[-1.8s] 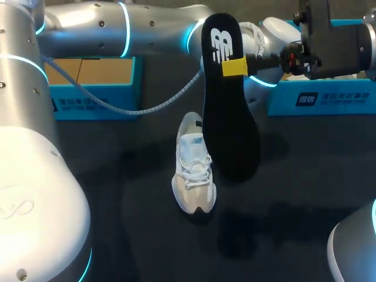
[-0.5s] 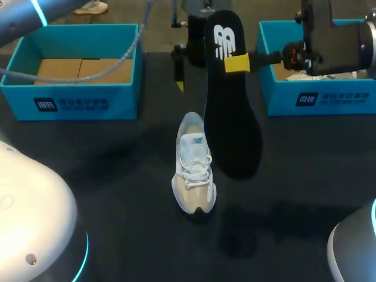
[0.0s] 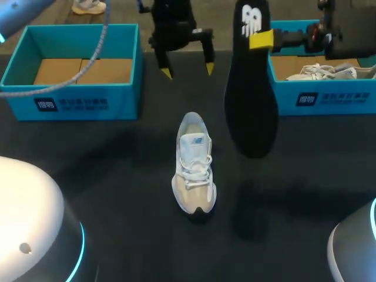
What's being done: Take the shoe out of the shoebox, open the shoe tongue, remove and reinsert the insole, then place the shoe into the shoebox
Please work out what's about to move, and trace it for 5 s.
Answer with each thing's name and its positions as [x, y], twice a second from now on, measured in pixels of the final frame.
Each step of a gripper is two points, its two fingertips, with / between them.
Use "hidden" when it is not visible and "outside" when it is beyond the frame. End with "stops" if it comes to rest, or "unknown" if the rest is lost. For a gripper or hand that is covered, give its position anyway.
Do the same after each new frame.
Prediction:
black and blue insole: [251, 81] [250, 73] [249, 65] [249, 57] [250, 48] [249, 41] [237, 40] [227, 43] [218, 50] [212, 54] [209, 55]
robot's left gripper: [207, 72]/[173, 76] [193, 61]/[162, 72] [183, 61]/[156, 74] [185, 59]/[158, 73] [187, 46]/[164, 65] [183, 43]/[164, 65] [188, 39]/[174, 65] [190, 40]/[182, 66] [194, 39]/[191, 67] [197, 39]/[197, 67] [203, 45]/[204, 57]
robot's right gripper: [250, 43]/[250, 43] [253, 36]/[253, 36] [245, 30]/[245, 30] [245, 29]/[245, 29] [247, 14]/[247, 15] [247, 6]/[247, 7] [237, 2]/[237, 3] [228, 11]/[228, 12] [220, 17]/[220, 18] [208, 19]/[208, 20] [204, 24]/[204, 25]

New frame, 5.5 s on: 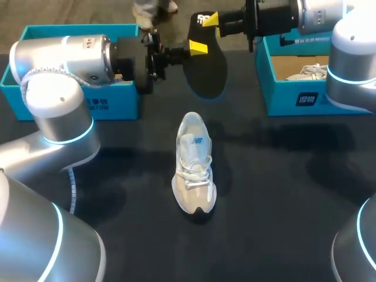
black and blue insole: [205, 57] [198, 57] [189, 56] [184, 55] [184, 54] [184, 53] [184, 45] [184, 44] [185, 51] [188, 60] [188, 65]
robot's left gripper: [207, 51]/[207, 53] [200, 51]/[200, 53] [190, 48]/[190, 49] [187, 47]/[187, 49] [186, 43]/[186, 45] [186, 47]/[186, 50] [186, 44]/[186, 47] [186, 44]/[186, 46] [189, 51]/[189, 51] stops
robot's right gripper: [203, 26]/[203, 28] [211, 18]/[215, 43] [231, 25]/[234, 53] [248, 35]/[249, 62] [248, 34]/[249, 62] [248, 34]/[249, 61] [248, 34]/[249, 62] [248, 35]/[249, 62] [248, 35]/[249, 62] [246, 35]/[250, 61] [242, 23]/[250, 49]

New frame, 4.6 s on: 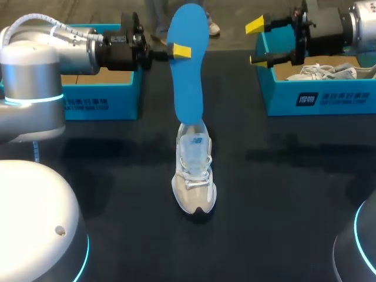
black and blue insole: [189, 62] [188, 65] [189, 66] [190, 67] [190, 68] [190, 70] [189, 70] [188, 71] [189, 72] [188, 72] [186, 73]
robot's right gripper: [245, 32]/[250, 59] [241, 19]/[250, 46] [232, 2]/[249, 28] outside/[244, 11] outside/[237, 1] outside/[230, 6] [180, 17]/[223, 16] [176, 20]/[219, 19] [177, 21]/[220, 20] [186, 13]/[229, 18] [204, 10]/[244, 23]

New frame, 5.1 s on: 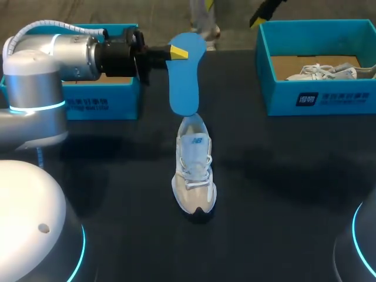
black and blue insole: [185, 73] [183, 74] [183, 73] [184, 73] [184, 73] [184, 73] [183, 60] [184, 51] [184, 45] [182, 46] [180, 52]
robot's left gripper: [187, 58]/[187, 56] [185, 59]/[185, 57] [186, 58]/[186, 56] [186, 58]/[186, 56] [187, 58]/[187, 56] [187, 59]/[187, 57] [185, 53]/[184, 53] [187, 52]/[187, 52] [187, 52]/[187, 53] [182, 49]/[182, 51] [183, 53]/[183, 55]
robot's right gripper: [209, 11]/[248, 25] [230, 13]/[261, 36] [241, 30]/[262, 57] [244, 35]/[251, 62] [245, 43]/[243, 70] [242, 41]/[242, 68] stops

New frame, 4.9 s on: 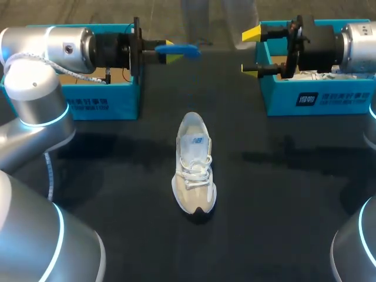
black and blue insole: [180, 51] [180, 57] [180, 62] [180, 56] [189, 53] [196, 51] [200, 49] [201, 48] [203, 50] [203, 47] [202, 41]
robot's left gripper: [183, 51]/[183, 54] [182, 54]/[182, 56] [183, 57]/[183, 59] [183, 52]/[183, 54] [192, 50]/[192, 51] [198, 46]/[198, 48] [202, 44]/[202, 46] [203, 44]/[203, 45] [203, 43]/[204, 49] [190, 43]/[190, 67] [174, 64]/[170, 84]
robot's right gripper: [242, 40]/[241, 67] [242, 40]/[241, 67] [242, 40]/[241, 67] [231, 42]/[233, 68] [210, 40]/[215, 67] [203, 50]/[205, 64] [199, 52]/[201, 63] [198, 54]/[199, 63] [198, 58]/[198, 59] [206, 59]/[206, 60] [201, 53]/[201, 54]

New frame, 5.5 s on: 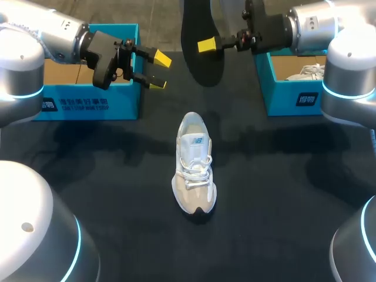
black and blue insole: [201, 36] [201, 37] [198, 38] [192, 43] [188, 52] [187, 60] [188, 62] [188, 73] [189, 83] [188, 88] [187, 90]
robot's left gripper: [169, 65]/[164, 84] [169, 65]/[165, 84] [162, 67]/[157, 87] [159, 83]/[148, 107] [155, 89]/[139, 114] [154, 91]/[138, 117] [157, 87]/[140, 114] [155, 82]/[139, 110] [162, 82]/[146, 110] [174, 79]/[156, 106] [183, 78]/[163, 103]
robot's right gripper: [198, 48]/[198, 49] [199, 49]/[199, 49] [195, 53]/[195, 53] [192, 67]/[192, 67] [188, 77]/[187, 77] [186, 82]/[186, 82] [188, 87]/[188, 86] [188, 98]/[188, 97] [187, 103]/[187, 103] [186, 109]/[186, 109] [185, 110]/[185, 110]

